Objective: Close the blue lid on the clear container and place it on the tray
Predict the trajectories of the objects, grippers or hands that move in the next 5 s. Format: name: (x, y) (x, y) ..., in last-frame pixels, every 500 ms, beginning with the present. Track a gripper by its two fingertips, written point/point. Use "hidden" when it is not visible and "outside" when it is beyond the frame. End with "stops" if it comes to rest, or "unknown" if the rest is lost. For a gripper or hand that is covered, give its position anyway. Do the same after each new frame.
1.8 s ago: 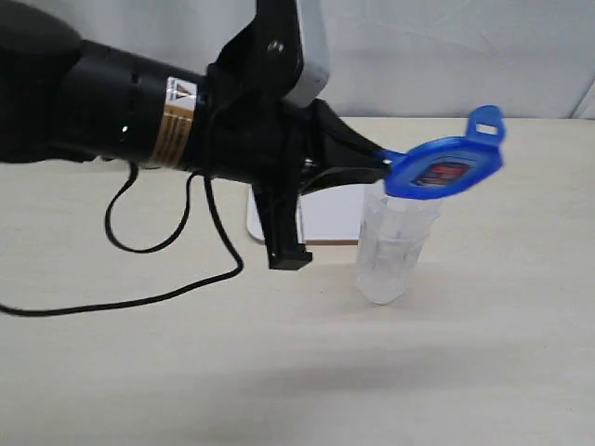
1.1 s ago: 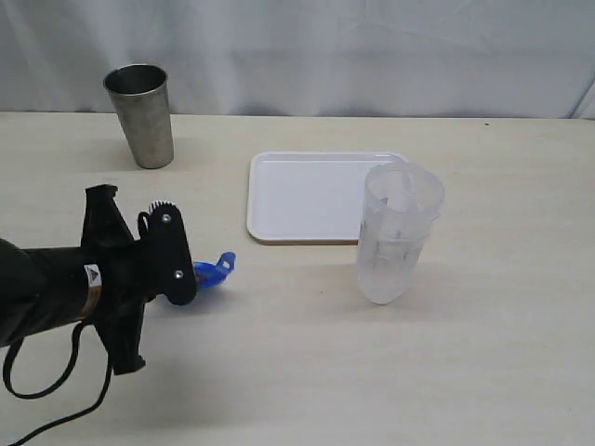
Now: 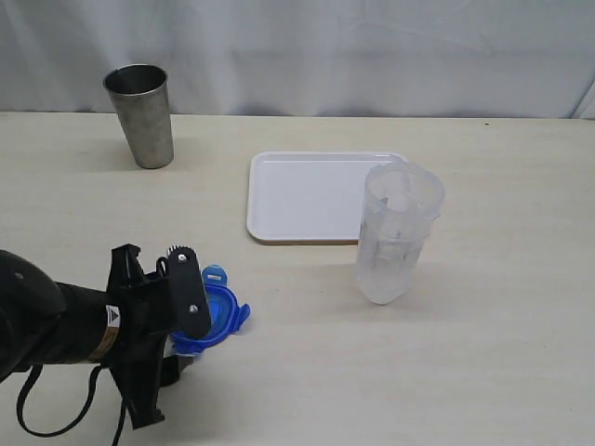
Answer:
blue lid: (202, 313) (202, 313) (202, 313) (204, 314) (201, 321) (197, 300) (222, 116) (311, 111) (342, 114) (369, 118) (395, 124)
robot's left gripper: (175, 308)/(185, 362) (117, 254)/(152, 270) (151, 289)/(179, 297) (150, 299)/(173, 307) (156, 304)/(168, 309) (167, 271)/(168, 272) (199, 91)/(201, 93) (298, 79)/(299, 82) (373, 83)/(373, 85) (393, 93)/(394, 96) (395, 96)/(395, 98)

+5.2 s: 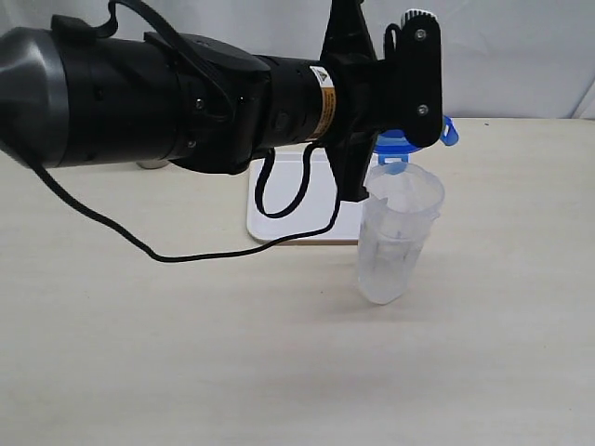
blue lid: (404, 130) (407, 132) (407, 132) (413, 134) (418, 135) hidden hidden hidden hidden hidden hidden
robot's left gripper: (399, 97)/(399, 100) (403, 98)/(403, 100) (403, 97)/(403, 100) (414, 102)/(414, 105) (420, 106)/(419, 109) (414, 104)/(414, 107) (403, 125)/(403, 128) (407, 127)/(407, 130) (406, 126)/(406, 129) (403, 114)/(403, 116) (411, 116)/(411, 118)

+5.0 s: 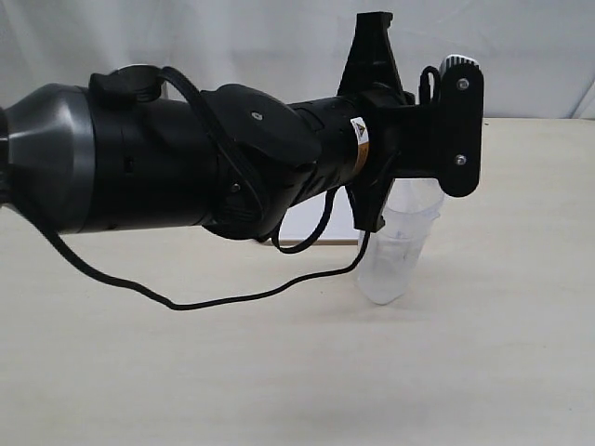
blue lid: hidden hidden (433, 147) (430, 150) (419, 167) (405, 180) (396, 181) (397, 180) (396, 181) (400, 183) (402, 185)
robot's left gripper: (411, 116)/(411, 118) (424, 121)/(424, 124) (432, 124)/(432, 127) (437, 125)/(436, 128) (417, 164)/(417, 167) (405, 205)/(405, 207) (399, 218)/(399, 221) (403, 221)/(403, 224) (403, 217)/(403, 219) (409, 218)/(409, 220) (409, 218)/(409, 220)

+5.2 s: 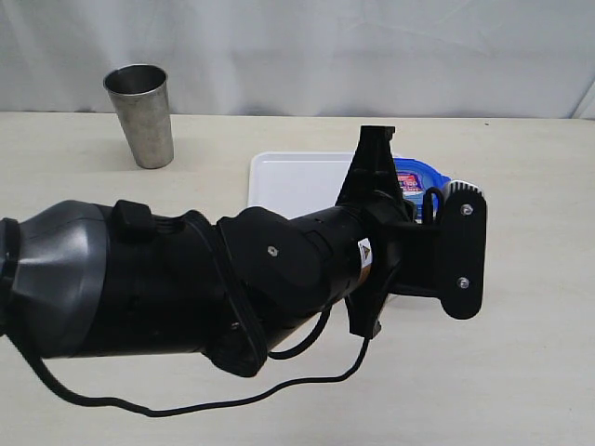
robot's left gripper: (409, 217)/(409, 221) (409, 200)/(407, 240) (403, 197)/(406, 260) (350, 183)/(358, 227) (302, 141)/(302, 141) (326, 158)/(326, 158) (350, 171)/(350, 171) (348, 169)/(348, 169) (350, 177)/(350, 177) (353, 186)/(353, 186) (352, 196)/(352, 196)
robot's right gripper: outside outside outside outside outside outside outside (489, 253)/(493, 252) (446, 267)/(449, 266) (447, 265)/(450, 263) (464, 246)/(467, 245)

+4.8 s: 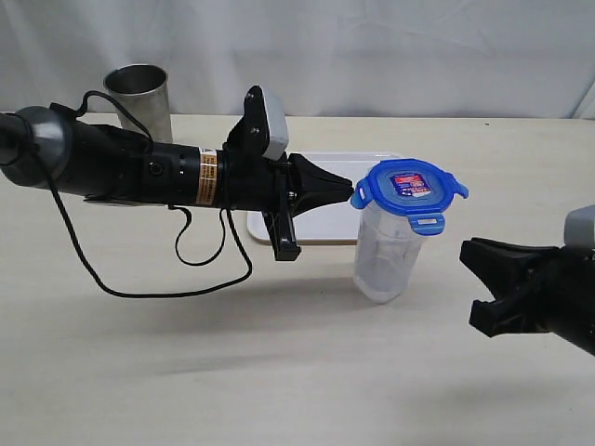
robot's left gripper: (353, 192)/(353, 192) (351, 199)/(351, 199) (345, 200)/(345, 200) (345, 196)/(345, 196) (345, 193)/(345, 193) (345, 189)/(345, 189) (347, 177)/(347, 177) (351, 188)/(351, 188) (352, 196)/(352, 196) (352, 200)/(352, 200) (339, 174)/(339, 174)
robot's right gripper: (462, 247)/(465, 246) (451, 245)/(454, 244) (488, 209)/(491, 209) (462, 198)/(464, 198) (460, 195)/(462, 195) (465, 189)/(467, 189) (453, 195)/(455, 195) (457, 192)/(459, 192) stops

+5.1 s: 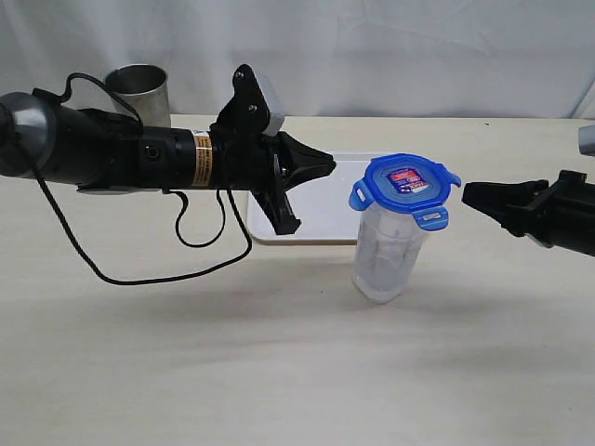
robot's left gripper: (336, 168)/(336, 168) (352, 183)/(352, 183) (355, 193)/(355, 193) (355, 194)/(355, 194) (355, 194)/(355, 194) (355, 194)/(355, 194) (355, 199)/(355, 199) (355, 199)/(355, 199) (355, 202)/(355, 202) (355, 202)/(355, 202) (330, 201)/(330, 201)
robot's right gripper: (461, 192)/(463, 192) (462, 192)/(464, 192) (462, 192)/(464, 192) (454, 194)/(456, 194) (448, 197)/(450, 196) (446, 201)/(448, 200) (447, 201)/(449, 200) stops

